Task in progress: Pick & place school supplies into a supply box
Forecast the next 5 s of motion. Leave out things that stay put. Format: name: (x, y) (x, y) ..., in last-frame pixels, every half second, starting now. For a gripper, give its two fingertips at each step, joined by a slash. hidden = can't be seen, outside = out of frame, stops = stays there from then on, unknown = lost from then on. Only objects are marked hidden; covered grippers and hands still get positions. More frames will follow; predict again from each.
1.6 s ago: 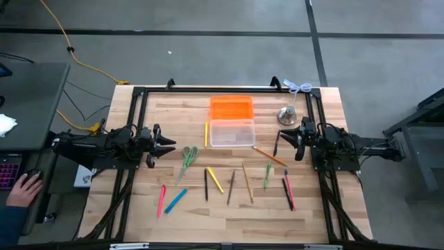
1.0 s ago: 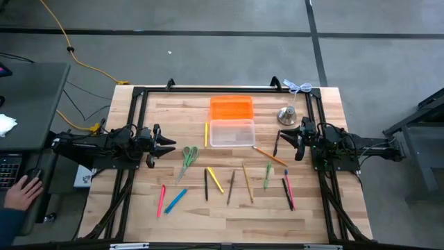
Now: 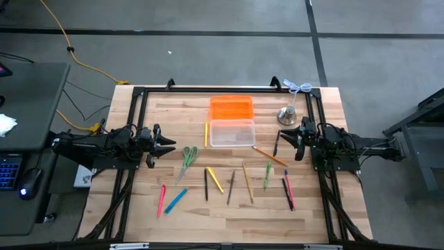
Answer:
robot's left gripper: (176, 143)/(175, 149) (176, 143)/(175, 149) (176, 143)/(175, 149) (176, 143)/(175, 149) (176, 143)/(175, 149) (176, 143)/(175, 149) (175, 134)/(175, 140) (173, 130)/(173, 136) (184, 136)/(185, 142) (188, 145)/(191, 149) (194, 147)/(198, 151)

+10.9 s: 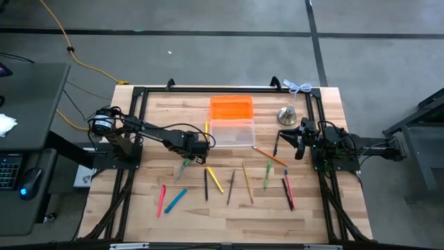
green-handled scissors: (187, 162) (184, 161) (181, 159) (184, 154) (190, 146) (200, 141) (213, 143) (216, 144) (204, 143) (193, 141) (190, 140)
robot's left gripper: (188, 150)/(191, 152) (188, 150)/(191, 152) (182, 147)/(186, 149) (184, 147)/(187, 148) (190, 138)/(193, 139) (205, 132)/(208, 134) (221, 134)/(221, 137) (223, 137)/(222, 141) (204, 137)/(201, 140) (189, 134)/(186, 137) (189, 133)/(186, 137)

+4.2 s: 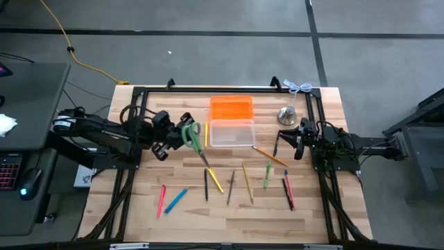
green-handled scissors: (195, 142) (192, 141) (194, 135) (200, 123) (202, 114) (203, 113) (209, 119) (211, 117) (212, 115) (214, 117) (218, 117)
robot's left gripper: (194, 134)/(190, 138) (189, 133)/(186, 137) (193, 126)/(190, 129) (200, 110)/(198, 112) (197, 102)/(196, 102) (197, 103)/(196, 102) (209, 110)/(210, 110) (214, 105)/(216, 107) (212, 104)/(215, 106) (214, 107)/(217, 110) (223, 108)/(226, 112)

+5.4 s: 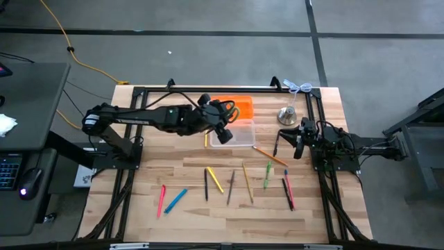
green-handled scissors: (224, 118) (224, 118) (230, 116) (236, 114) (242, 116) (242, 117) (240, 121) (238, 126) (237, 128) stops
robot's left gripper: (230, 111)/(232, 114) (230, 111)/(232, 114) (233, 109)/(235, 113) (241, 109)/(242, 113) (249, 111)/(251, 115) (248, 111)/(249, 115) (247, 115)/(248, 119) (247, 123)/(247, 126) (248, 124)/(248, 127) (247, 123)/(248, 127) (244, 127)/(245, 131)

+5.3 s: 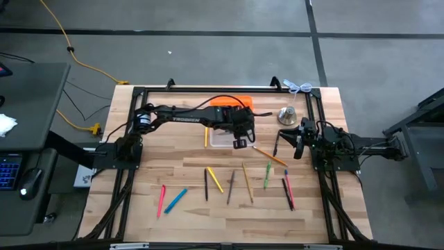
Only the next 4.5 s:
green-handled scissors: (236, 130) (235, 130) (235, 131) (234, 131) (233, 130) (233, 130) (232, 132) (230, 133) stops
yellow mechanical pencil: (206, 135) (206, 135) (206, 135) (206, 135) (206, 135) (206, 135) (206, 135) (203, 135) (199, 134) (197, 134)
robot's left gripper: (246, 127)/(246, 131) (244, 129)/(245, 132) (242, 127)/(243, 130) (242, 126)/(243, 129) (241, 124)/(242, 128) (241, 125)/(242, 128) (240, 127)/(241, 131) (237, 130)/(238, 133) stops

